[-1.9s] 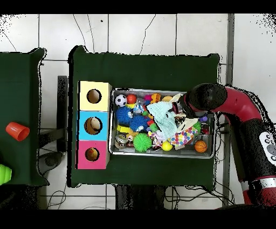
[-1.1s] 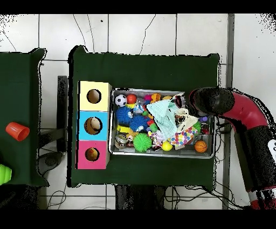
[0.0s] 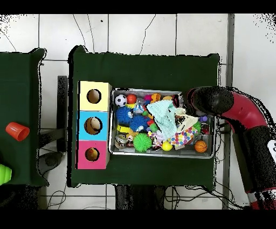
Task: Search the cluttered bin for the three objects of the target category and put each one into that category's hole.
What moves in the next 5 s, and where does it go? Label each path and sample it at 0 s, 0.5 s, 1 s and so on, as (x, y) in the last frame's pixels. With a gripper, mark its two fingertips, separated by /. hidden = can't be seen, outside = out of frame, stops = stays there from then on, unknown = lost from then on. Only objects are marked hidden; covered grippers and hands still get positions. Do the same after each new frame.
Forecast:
gripper: (177, 98)/(177, 98) (177, 98)/(177, 98) (175, 98)/(177, 97) (168, 97)/(176, 95) (162, 98)/(171, 96) (152, 106)/(160, 104) (141, 112)/(149, 110) (134, 117)/(142, 115) (130, 121)/(137, 119) (127, 120)/(135, 118) (120, 120)/(128, 118)

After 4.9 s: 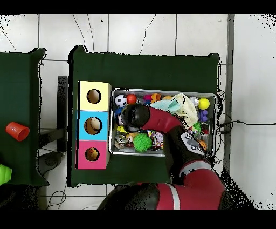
gripper: (121, 120)/(129, 119) (124, 116)/(131, 115) (126, 116)/(133, 115) (127, 114)/(135, 113) (131, 109)/(140, 108) (135, 110)/(144, 109) (131, 124)/(140, 123) (129, 133)/(137, 132) (129, 134)/(137, 133) (130, 139)/(138, 138) (132, 139)/(139, 138)

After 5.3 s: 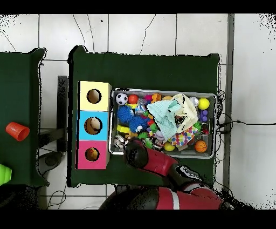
gripper: (130, 140)/(138, 139) (130, 140)/(137, 140) (133, 140)/(136, 140) (136, 140)/(136, 140) (136, 140)/(136, 140) (136, 139)/(136, 139) (136, 141)/(136, 141) (136, 143)/(136, 143) (135, 144)/(135, 144) (135, 143)/(135, 143) (132, 143)/(139, 143)

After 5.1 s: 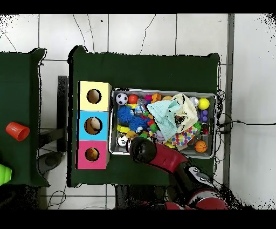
green spiky ball: (144, 142) (144, 142) (144, 141) hidden hidden hidden hidden hidden (139, 141) stops
small metal can: (123, 140) (122, 140) (123, 139) (123, 133) stops
gripper: (132, 143)/(139, 143) (131, 143)/(139, 142) (131, 142)/(139, 142) (131, 137)/(139, 136) (131, 132)/(138, 132) (133, 131)/(135, 131) stops

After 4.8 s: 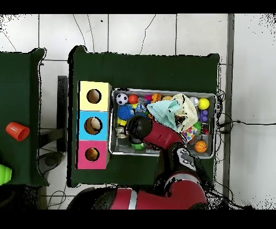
green spiky ball: (138, 140) (138, 140) (138, 139) (137, 138) (136, 135) (135, 133) (134, 130) (134, 129) stops
gripper: (134, 131)/(136, 131) (134, 130)/(136, 130) (134, 128)/(136, 128) (134, 127)/(136, 127) (135, 123)/(137, 123) (136, 118)/(138, 118) (134, 115)/(136, 115) (134, 112)/(136, 112) (134, 112)/(136, 112) (131, 113)/(133, 113) (126, 120)/(128, 120)

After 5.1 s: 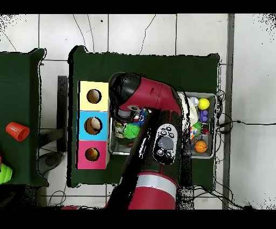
green spiky ball: (132, 130) (127, 132) (125, 133) (122, 132) (121, 131) (119, 130) (119, 130) (119, 129) (121, 124) (124, 121) (129, 119)
blue spiky toy: (140, 119) (140, 121) (139, 122) (138, 122) (137, 122) (135, 122) (133, 121) (133, 121) (135, 122) (137, 123) (139, 123)
gripper: (126, 122)/(128, 122) (123, 126)/(126, 127) (119, 129)/(121, 130) (117, 129)/(119, 129) (116, 128)/(119, 129) (114, 128)/(116, 128) (111, 128)/(113, 128) (113, 125)/(115, 125) (123, 115)/(125, 116) (131, 112)/(133, 112) (137, 106)/(140, 107)

